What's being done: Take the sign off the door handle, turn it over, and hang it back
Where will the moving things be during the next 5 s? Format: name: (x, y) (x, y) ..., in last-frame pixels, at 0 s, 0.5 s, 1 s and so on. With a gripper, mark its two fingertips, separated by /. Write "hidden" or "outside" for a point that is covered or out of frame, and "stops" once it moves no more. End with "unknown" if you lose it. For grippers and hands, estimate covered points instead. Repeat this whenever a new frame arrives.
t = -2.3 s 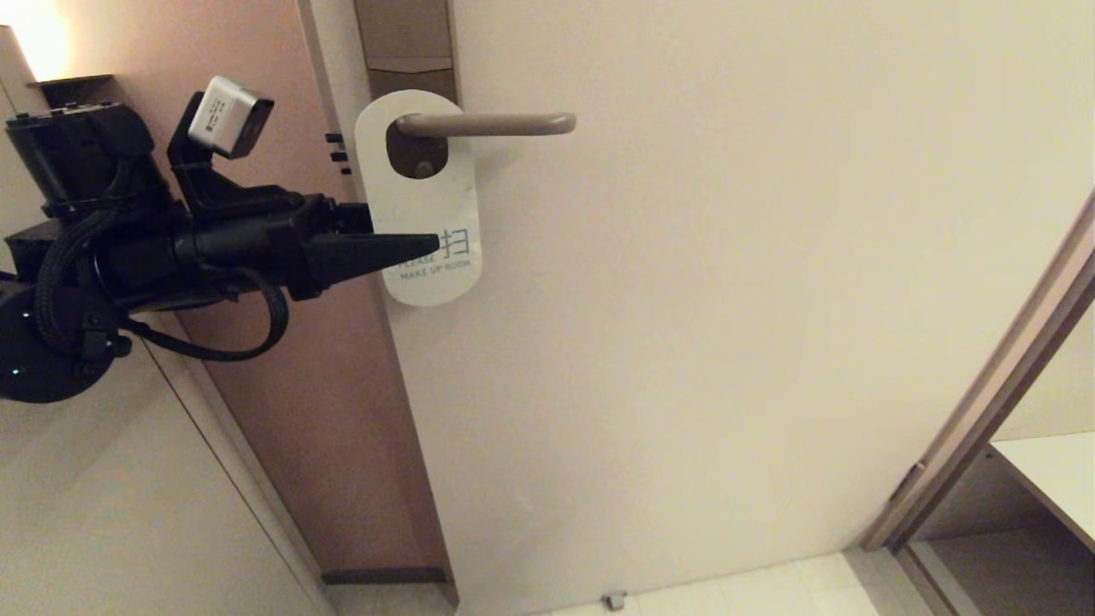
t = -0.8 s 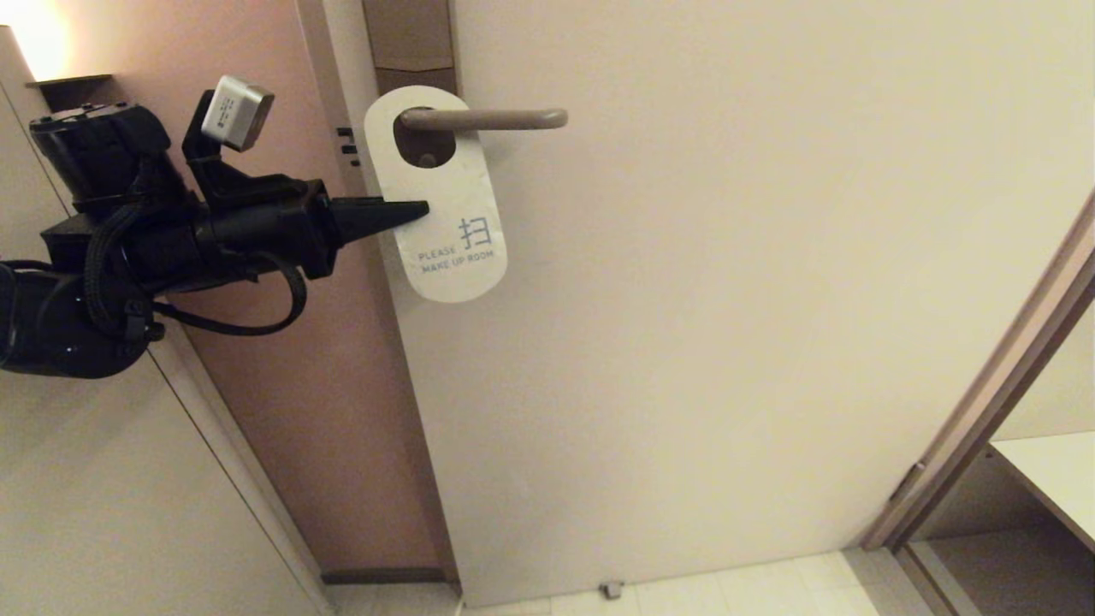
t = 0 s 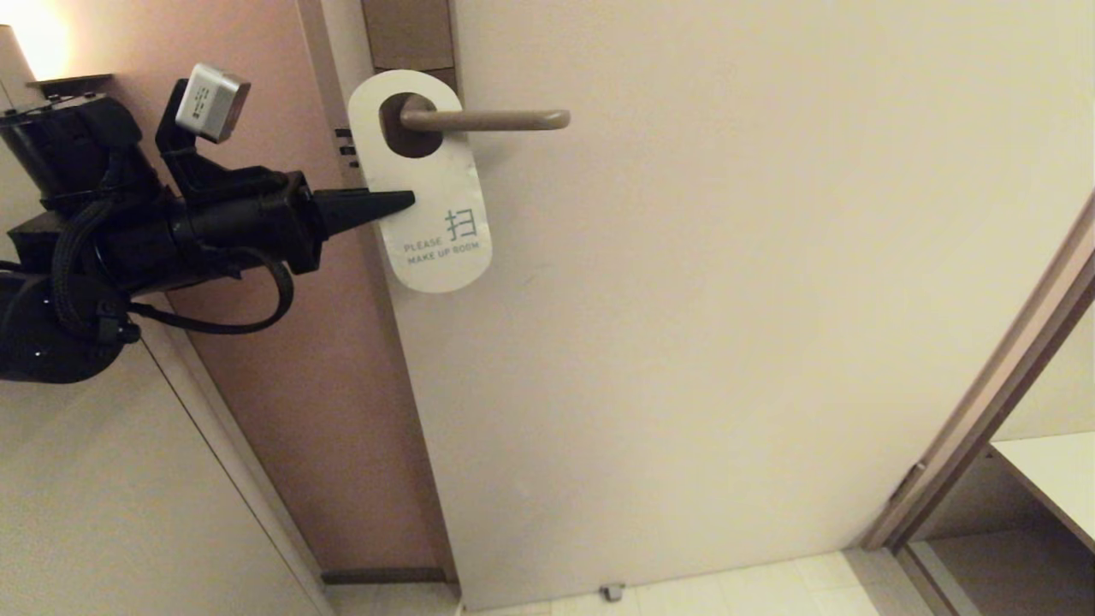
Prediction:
robot's left gripper: (412, 202)/(413, 203) (419, 200)/(420, 200) (432, 197)/(433, 197) (431, 213)/(432, 213) (423, 217)/(424, 218) (408, 213)/(409, 214) (398, 205)/(417, 221) (376, 217)/(400, 248) (344, 216)/(355, 257) (349, 219)/(363, 261) (361, 221)/(379, 264)

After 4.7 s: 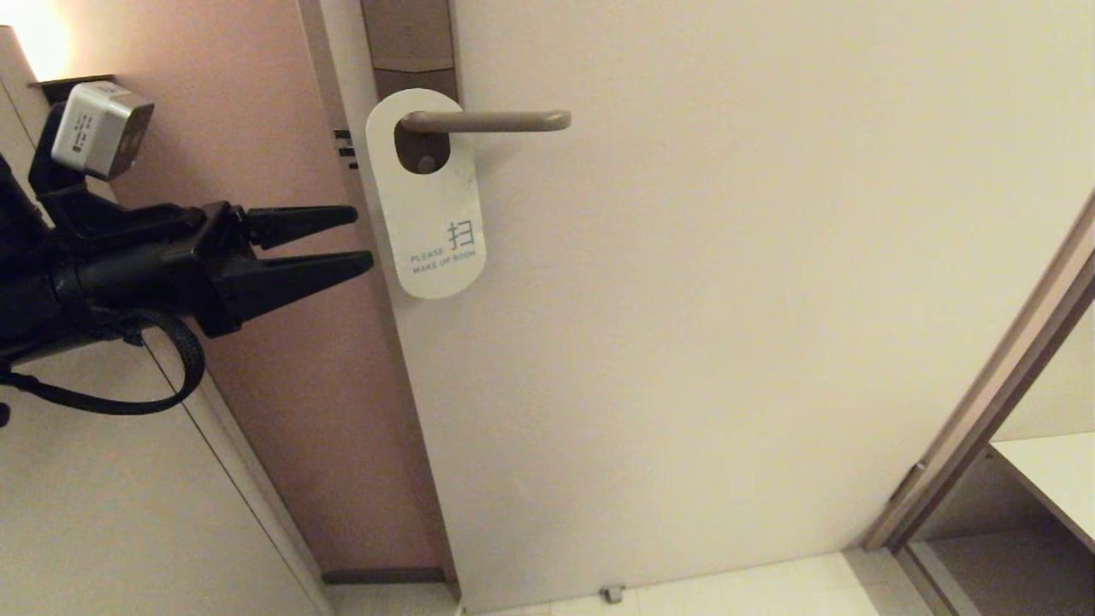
robot's left gripper: (352, 221)/(367, 263) (369, 218)/(389, 259) (402, 208)/(424, 247) (415, 212)/(439, 248) (424, 209)/(453, 243) (432, 210)/(462, 243) (440, 210)/(470, 244) (444, 215)/(467, 241) (453, 226)/(454, 227) (451, 214)/(452, 215) (454, 202)/(456, 203)

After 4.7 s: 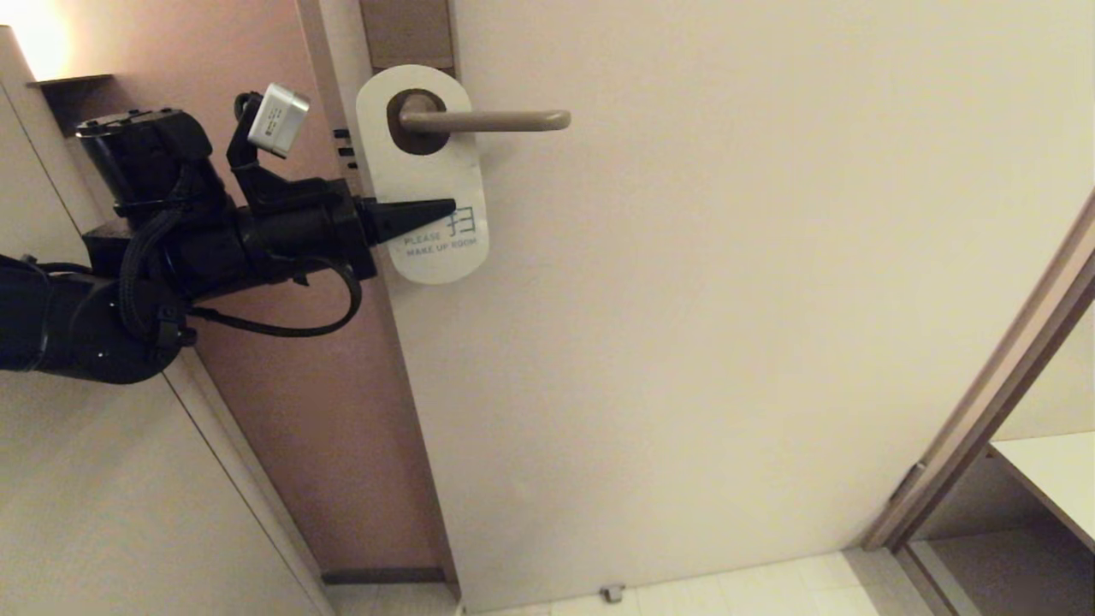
white door hanger sign: (423, 175) (429, 172) (436, 170) (444, 167) (459, 165) (483, 172) (496, 170) (509, 168) (525, 172) (543, 170) (558, 182)
robot's left gripper: (452, 208)/(453, 209) (461, 196)/(462, 197) (463, 192)/(464, 193) (467, 197)/(469, 198) (478, 195)/(481, 196) (505, 200)/(508, 201) (512, 206)/(515, 206) (513, 186)/(516, 187) (528, 194)/(531, 195) (546, 198)/(549, 198) (562, 202)/(565, 203)

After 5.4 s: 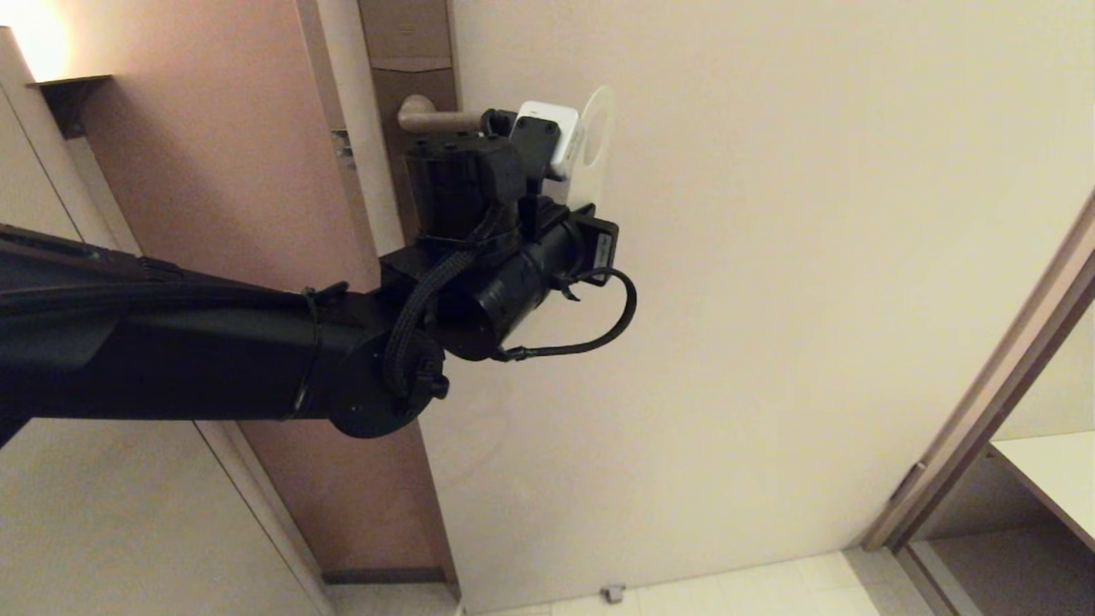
white door hanger sign: (583, 187) (646, 207) (709, 209) (744, 237) (718, 298) (682, 288) (665, 278) (678, 286) (691, 294) (703, 302) (714, 311)
robot's left gripper: (588, 208)/(591, 209) (647, 230)/(650, 231) (740, 248)/(743, 249) (747, 290)/(750, 292) (721, 335)/(724, 337) (686, 329)/(689, 332) (681, 324)/(683, 326) (692, 330)/(695, 332) (706, 342)/(708, 345) (727, 355)/(730, 357) (728, 361)/(731, 363)
robot's right gripper: outside outside outside outside outside outside outside (1034, 489)/(1033, 486) (905, 537)/(903, 533) (775, 483)/(774, 480) (769, 505)/(752, 455)

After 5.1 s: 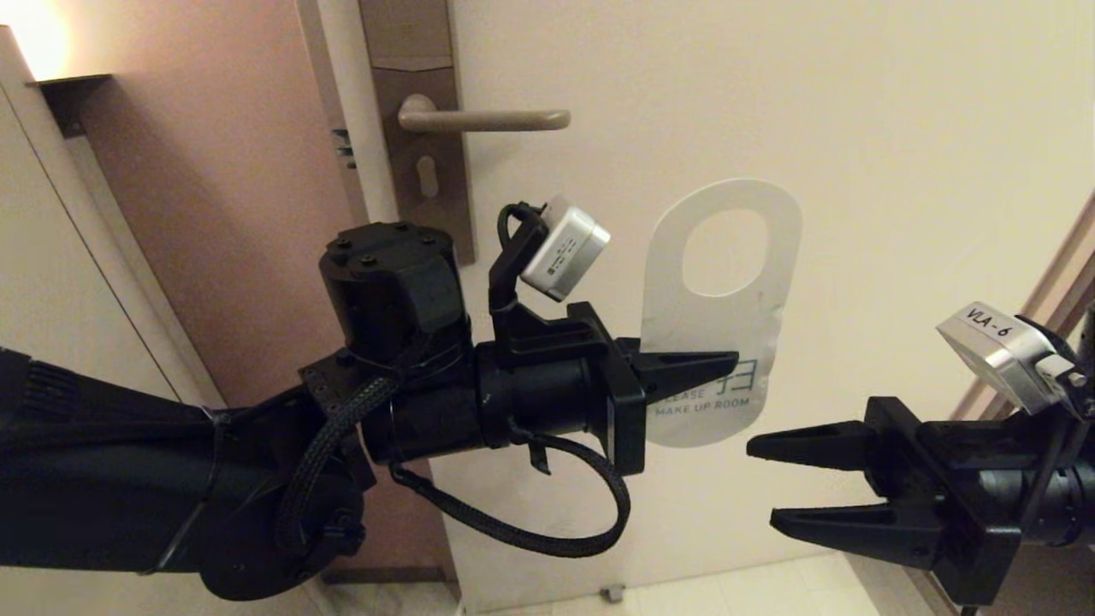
white door hanger sign: (717, 313) (754, 315) (770, 332) (780, 337) (790, 342) (801, 339) (810, 337) (815, 348) (820, 359) (821, 368) (805, 380)
robot's left gripper: (730, 362)/(732, 364) (757, 375)/(760, 377) (777, 386)/(781, 389) (788, 390)/(791, 393) (796, 396)/(799, 399) (804, 382)/(808, 385) (817, 392)/(821, 395) (821, 396)/(824, 400) (827, 405)/(831, 408) (827, 408)/(830, 412) (806, 392)/(847, 432)
robot's right gripper: (770, 512)/(748, 445) (770, 527)/(739, 426) (771, 532)/(736, 418) (771, 528)/(731, 405) (766, 534)/(718, 397) (774, 559)/(721, 412) (776, 561)/(722, 412) (775, 557)/(722, 409) (763, 526)/(728, 428) (745, 482)/(739, 464) (745, 488)/(739, 471)

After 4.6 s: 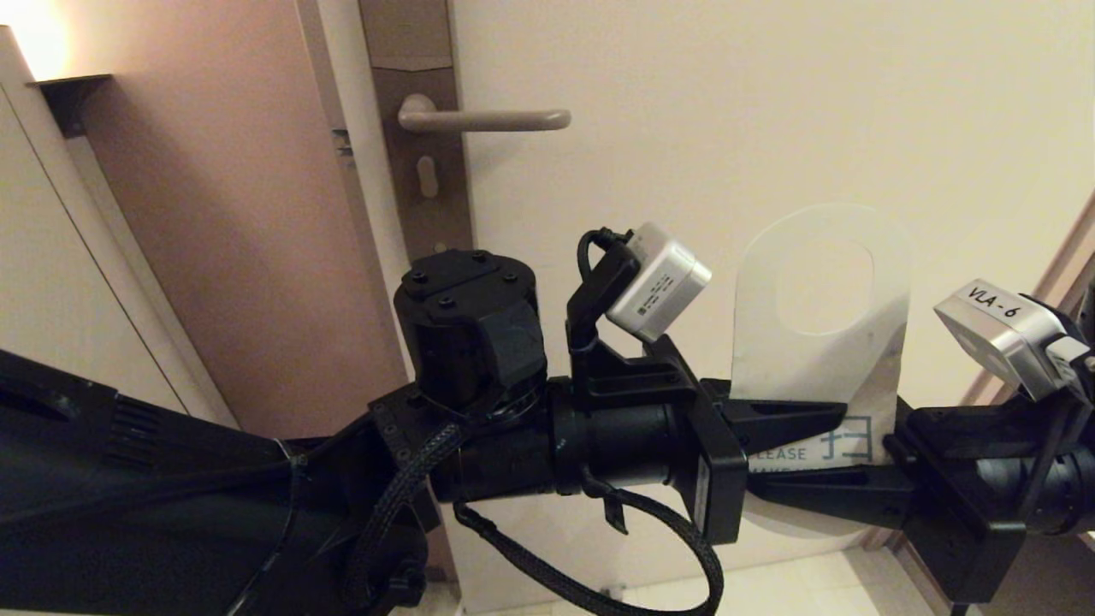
white door hanger sign: (819, 370) (802, 382) (810, 382) (819, 384) (825, 385) (840, 389) (856, 378) (870, 358) (888, 342) (892, 331) (891, 322)
robot's left gripper: (826, 409)/(830, 412) (801, 387)/(857, 441) (771, 389)/(865, 485) (715, 364)/(816, 467) (655, 379)/(749, 501) (583, 393)/(616, 443) (470, 389)/(472, 391) (273, 374)/(276, 375) (129, 453)/(132, 453) (45, 552)/(49, 552) outside
robot's right gripper: (745, 482)/(739, 464) (746, 490)/(739, 472) (750, 490)/(744, 472) (755, 488)/(749, 471) (764, 485)/(759, 468) (777, 485)/(772, 469) (787, 474)/(783, 459) (798, 437)/(797, 425) (814, 409)/(815, 399) (817, 394)/(818, 385) (815, 381)/(817, 373)

